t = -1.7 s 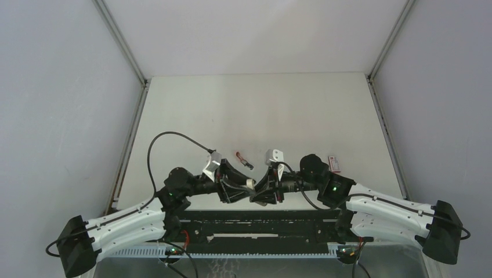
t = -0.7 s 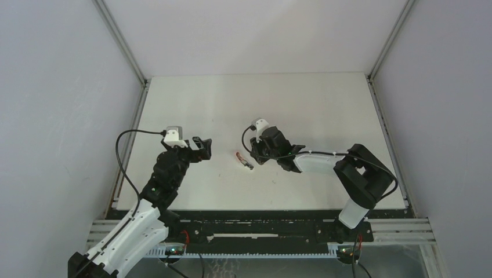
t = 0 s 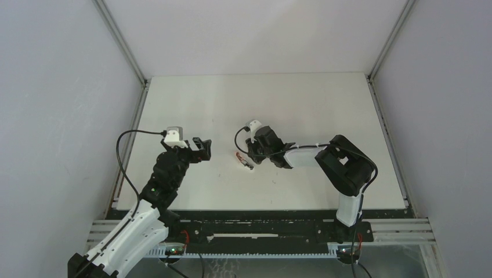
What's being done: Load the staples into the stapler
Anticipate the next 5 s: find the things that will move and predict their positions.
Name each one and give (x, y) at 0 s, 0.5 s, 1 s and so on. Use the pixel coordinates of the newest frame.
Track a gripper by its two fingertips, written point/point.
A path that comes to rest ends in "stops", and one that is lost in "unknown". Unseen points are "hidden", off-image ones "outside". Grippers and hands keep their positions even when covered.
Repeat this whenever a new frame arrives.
red and white staple box: hidden hidden hidden (333, 164) (331, 164) (329, 164) (321, 167) (311, 171) (311, 171) (311, 171) (303, 173)
robot's right gripper: (250, 153)/(254, 151) (249, 154)/(255, 149) (258, 146)/(268, 140) (318, 152)/(333, 156) (328, 158)/(342, 166) (322, 156)/(335, 162) (315, 160)/(329, 164) (304, 166)/(318, 167) (310, 162)/(326, 168) (307, 167)/(322, 176) (300, 164)/(314, 169)

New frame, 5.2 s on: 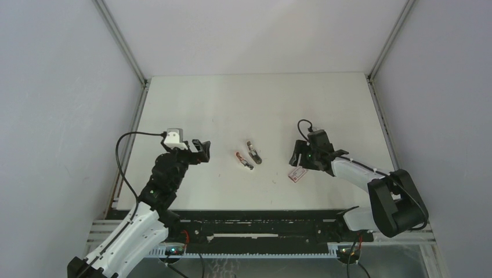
red and white staple box: (298, 174) (291, 180) (291, 180) (291, 180) hidden (282, 188) (282, 188) (282, 188) (282, 188) (281, 189) (276, 191)
robot's left gripper: (189, 141)/(209, 141) (237, 159)/(254, 168) (288, 161)/(304, 172) (287, 173)/(300, 182) (284, 181)/(290, 186) (274, 188)/(279, 198) (274, 189)/(279, 197) (274, 189)/(278, 197) (274, 189)/(278, 197) (274, 189)/(278, 196) (269, 189)/(273, 198)
robot's right gripper: (290, 162)/(304, 165) (290, 157)/(304, 159) (310, 153)/(324, 158) (317, 154)/(330, 161) (306, 161)/(316, 167) (287, 184)/(292, 186) (284, 185)/(286, 186) (283, 188)/(284, 188) (285, 188)/(285, 188) (292, 184)/(293, 184) (299, 180)/(299, 180)

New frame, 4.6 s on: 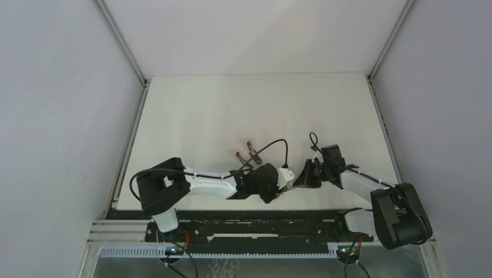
red and white staple box: (281, 189) (274, 192) (269, 194) stops
robot's left gripper: (274, 189)/(278, 196) (266, 187)/(273, 200) (242, 148)/(259, 157) (217, 149)/(234, 151) (215, 150)/(232, 151) (213, 150)/(230, 151) (211, 149)/(228, 150) stops
robot's right gripper: (294, 184)/(294, 184) (298, 179)/(301, 181) (294, 170)/(302, 170) (284, 182)/(293, 180) (282, 184)/(288, 183) (284, 184)/(286, 183) (290, 178)/(291, 177) (292, 181)/(295, 180) stops

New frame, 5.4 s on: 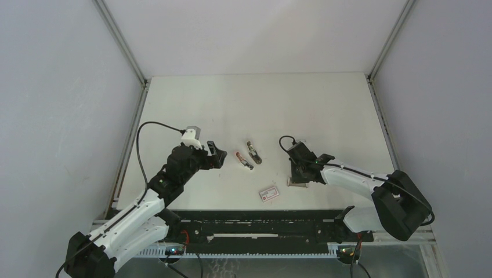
robot's left gripper: (208, 152)/(225, 152) (208, 153)/(225, 153) (207, 153)/(224, 153) (208, 153)/(225, 153) (208, 154)/(224, 155) (207, 154)/(224, 155) (207, 153)/(223, 154) (205, 153)/(222, 153) (205, 154)/(222, 154) (205, 154)/(222, 154) (218, 159)/(233, 161)
robot's right gripper: (293, 180)/(296, 179) (294, 177)/(295, 177) (293, 180)/(295, 179) (293, 179)/(296, 178) (290, 178)/(295, 177) (289, 179)/(294, 179) (293, 177)/(295, 176) (293, 171)/(295, 171) (279, 178)/(289, 176) stops

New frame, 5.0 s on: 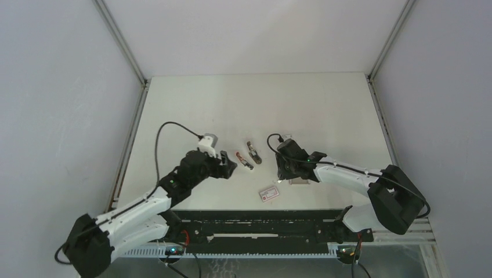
robot's left gripper: (222, 160)/(236, 164) (269, 165)/(278, 170) (277, 174)/(282, 178) (277, 176)/(280, 178) (279, 178)/(280, 179) (279, 178)/(279, 178) (271, 172)/(271, 172) (260, 169)/(264, 172) (271, 170)/(278, 176) (270, 173)/(278, 181) (269, 173)/(277, 182)
robot's right gripper: (280, 174)/(286, 173) (300, 164)/(307, 165) (302, 165)/(309, 166) (302, 165)/(309, 166) (303, 165)/(310, 166) (301, 163)/(308, 164) (289, 165)/(296, 163) (289, 165)/(298, 165) (292, 170)/(303, 170) stops

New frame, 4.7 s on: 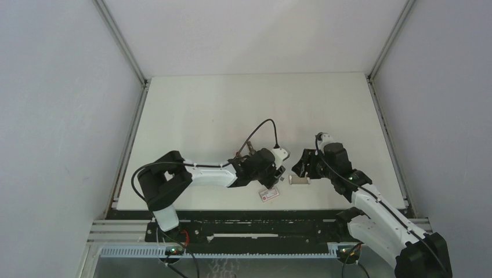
robot's left gripper: (269, 172)/(277, 181) (270, 175)/(278, 184) (266, 170)/(273, 178) (264, 169)/(273, 179) (263, 169)/(271, 178) (260, 166)/(269, 175) (258, 166)/(267, 175) (257, 165)/(265, 173) (256, 161)/(265, 168) (245, 141)/(258, 148) (203, 142)/(221, 142)
robot's right gripper: (293, 168)/(304, 168) (293, 168)/(304, 168) (293, 167)/(304, 167) (294, 167)/(304, 167) (294, 167)/(304, 167) (294, 167)/(304, 167) (294, 167)/(304, 167) (294, 167)/(304, 167) (294, 167)/(304, 167) (282, 171)/(293, 168) (262, 169)/(271, 164)

